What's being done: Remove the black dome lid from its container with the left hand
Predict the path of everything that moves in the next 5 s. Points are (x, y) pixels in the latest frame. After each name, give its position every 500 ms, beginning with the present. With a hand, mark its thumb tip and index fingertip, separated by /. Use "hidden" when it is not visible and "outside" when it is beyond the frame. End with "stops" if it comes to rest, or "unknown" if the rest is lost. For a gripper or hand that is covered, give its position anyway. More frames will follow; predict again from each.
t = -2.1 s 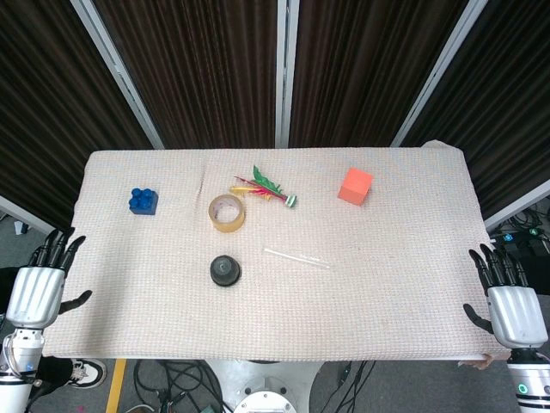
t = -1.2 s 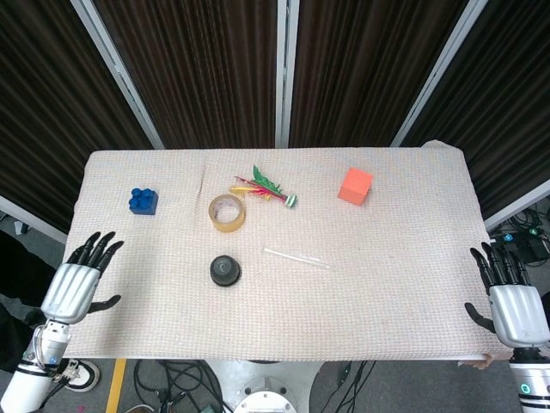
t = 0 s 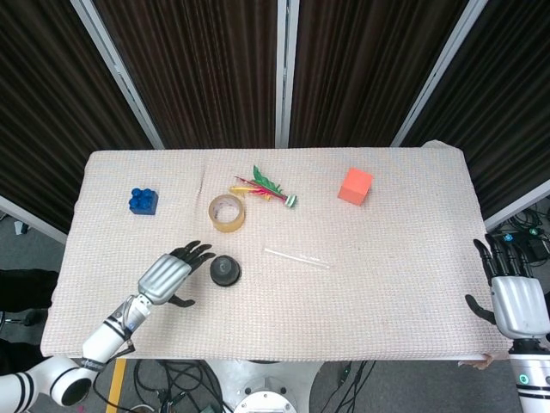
left robot hand: (193, 302)/(215, 255) (205, 298)/(226, 252) (213, 295)/(232, 249) (217, 293)/(235, 248) (219, 292)/(236, 247) (219, 291)/(237, 247) (221, 290)/(238, 247) (222, 290)/(240, 246) stops
right robot hand: (467, 296)/(474, 240) (467, 295)/(475, 239) (465, 293)/(473, 237) (465, 293)/(473, 237) (467, 293)/(475, 237) (470, 292)/(479, 236) (473, 293)/(482, 236) (475, 293)/(485, 237) stops

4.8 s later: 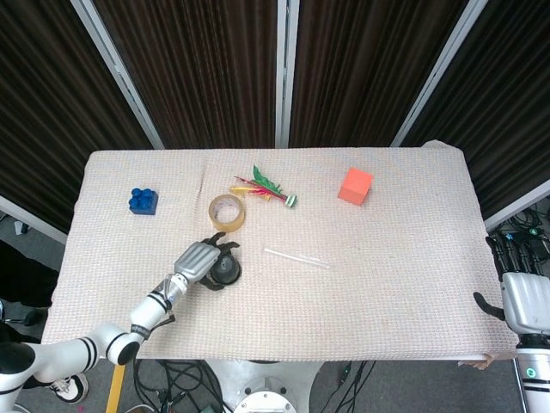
black dome lid: (224, 268) (226, 267) (224, 262) (201, 242) (191, 236) (197, 236) (208, 239) (201, 231) (243, 258) (237, 251) (241, 257)
round black base with dice: (225, 270) (227, 268) (225, 265) (201, 245) (191, 239) (197, 239) (208, 241) (202, 234) (243, 260) (238, 254) (242, 259)
left robot hand: (223, 286)/(239, 245) (224, 285)/(239, 250) (222, 281)/(235, 250) (197, 262)/(210, 228) (188, 256)/(201, 222) (195, 257)/(207, 222) (205, 260)/(218, 225) (199, 252)/(211, 217) (237, 276)/(254, 244) (233, 270)/(249, 237) (235, 276)/(254, 242)

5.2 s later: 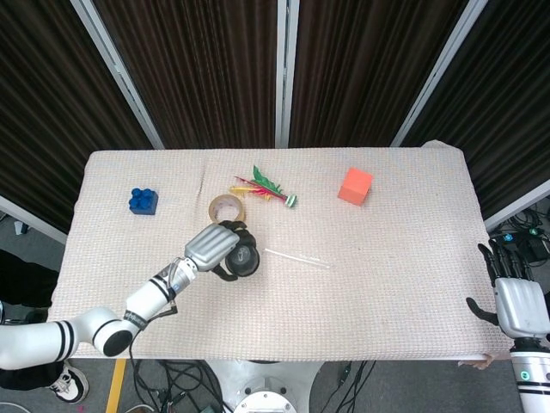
black dome lid: (242, 259) (214, 234) (203, 233) (205, 254) (210, 260) (210, 261) (210, 262) (209, 264) (209, 260) (197, 249) (182, 241)
round black base with dice: (243, 261) (215, 237) (203, 235) (205, 256) (210, 261) (211, 263) (211, 263) (211, 265) (213, 263) stops
left robot hand: (236, 278)/(255, 244) (211, 254)/(224, 219) (200, 253)/(212, 219) (204, 273)/(215, 239) (207, 278)/(219, 246) (206, 280)/(221, 246) (206, 279)/(219, 244) (204, 280)/(219, 246) (204, 276)/(217, 243) (194, 264)/(205, 231) (179, 257)/(189, 221)

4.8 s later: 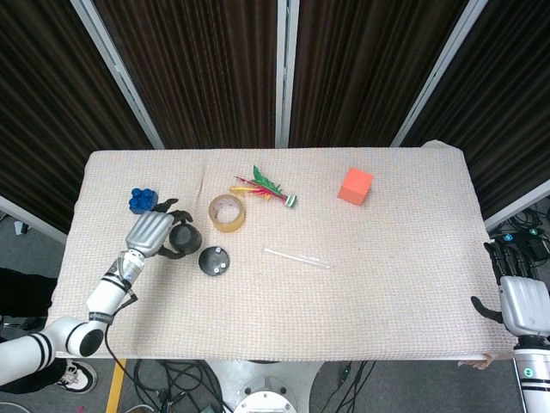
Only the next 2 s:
left robot hand: (183, 255)/(192, 220) (173, 259)/(182, 220) (162, 258)/(170, 210) (109, 279)/(106, 227) (80, 298)/(72, 247)
right robot hand: (473, 298)/(485, 244) (474, 298)/(486, 244) (480, 298)/(494, 244) (485, 302)/(500, 246) (483, 307)/(498, 252)

